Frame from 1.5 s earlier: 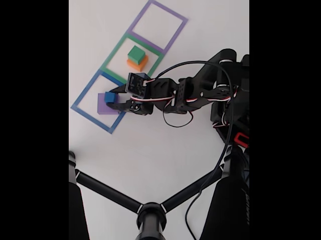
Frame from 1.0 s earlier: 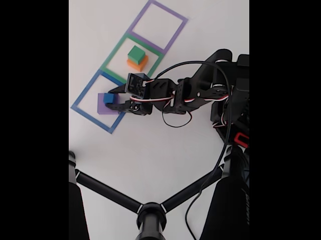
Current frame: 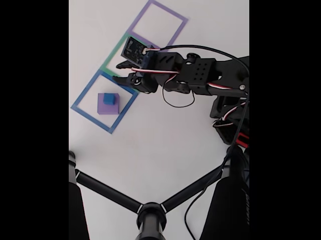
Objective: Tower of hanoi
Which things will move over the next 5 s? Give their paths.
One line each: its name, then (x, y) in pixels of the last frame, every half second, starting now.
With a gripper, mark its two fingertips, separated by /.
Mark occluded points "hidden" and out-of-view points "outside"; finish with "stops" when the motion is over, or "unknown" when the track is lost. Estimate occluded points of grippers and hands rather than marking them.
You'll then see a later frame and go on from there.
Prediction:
black robot gripper: (116, 67)/(112, 77) (144, 51)/(138, 62) (172, 36)/(165, 47) (173, 29)/(158, 46) (157, 32)/(136, 56) (153, 37)/(134, 61) (148, 40)/(130, 64) (143, 43)/(126, 66) (141, 47)/(127, 66) (141, 48)/(130, 62) (140, 48)/(130, 60)

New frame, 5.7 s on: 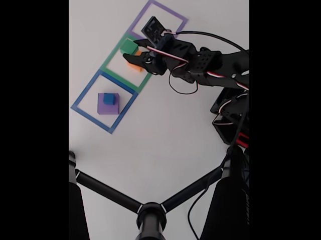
green cube: (129, 47) (142, 19) (152, 17) (161, 16) (170, 14) (167, 18) (166, 23) (165, 25) stops
black robot gripper: (134, 41)/(123, 55) (149, 13)/(136, 28) (158, 12)/(145, 25) (166, 12)/(154, 22) (175, 11)/(163, 20) (172, 15)/(160, 22) (171, 19)/(159, 26) (170, 21)/(157, 29) (168, 21)/(152, 32) (166, 22)/(154, 32) (162, 29)/(155, 37)

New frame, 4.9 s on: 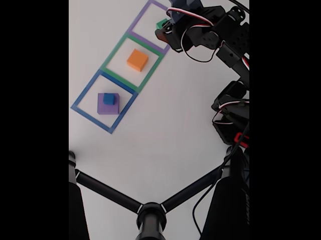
black robot gripper: (164, 23)/(155, 32) (157, 51)/(154, 59) (143, 61)/(138, 79) (128, 72)/(122, 98) (117, 77)/(110, 109) (113, 81)/(108, 113) (113, 86)/(109, 118) (106, 89)/(103, 119) (106, 91)/(102, 116) (106, 92)/(103, 111) (105, 93)/(103, 108)

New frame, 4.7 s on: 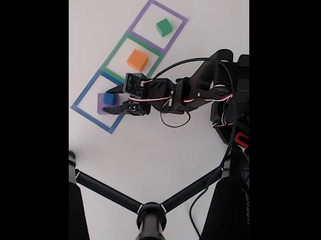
small blue cube: (109, 99) (109, 99) (108, 96) (106, 87) (118, 66) (148, 31) (167, 12) (178, 6) (175, 12) (170, 20) (167, 22)
black robot gripper: (105, 92)/(103, 109) (105, 93)/(103, 107) (105, 89)/(103, 102) (103, 79)/(100, 93) (117, 57)/(111, 73) (149, 23)/(140, 39) (169, 6)/(158, 19) (181, 1)/(170, 11) (179, 7)/(168, 16) (173, 16)/(162, 23) (170, 17)/(160, 24)

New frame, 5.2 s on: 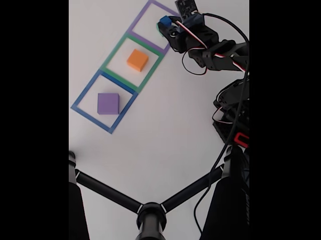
black robot gripper: (169, 17)/(159, 24) (169, 14)/(159, 20) (168, 15)/(158, 21) (168, 16)/(157, 22) (168, 16)/(156, 22) (168, 12)/(153, 20) (167, 16)/(158, 24) (161, 33)/(157, 41) (154, 42)/(149, 50) (151, 38)/(138, 56) (153, 41)/(133, 70)

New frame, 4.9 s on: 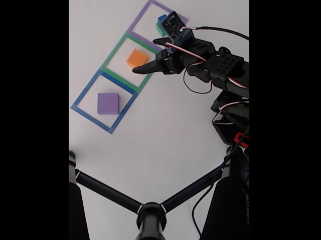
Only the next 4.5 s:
orange block: (137, 61) (137, 61) (137, 61) (137, 61) (137, 61) (137, 61) (137, 61) (138, 59) (135, 58) (131, 56)
black robot gripper: (153, 41)/(133, 71) (155, 40)/(134, 69) (154, 42)/(133, 70) (151, 45)/(132, 72) (146, 48)/(129, 74) (144, 49)/(128, 73) (143, 50)/(128, 70) (142, 50)/(130, 66) (139, 50)/(127, 65) (135, 47)/(124, 64)

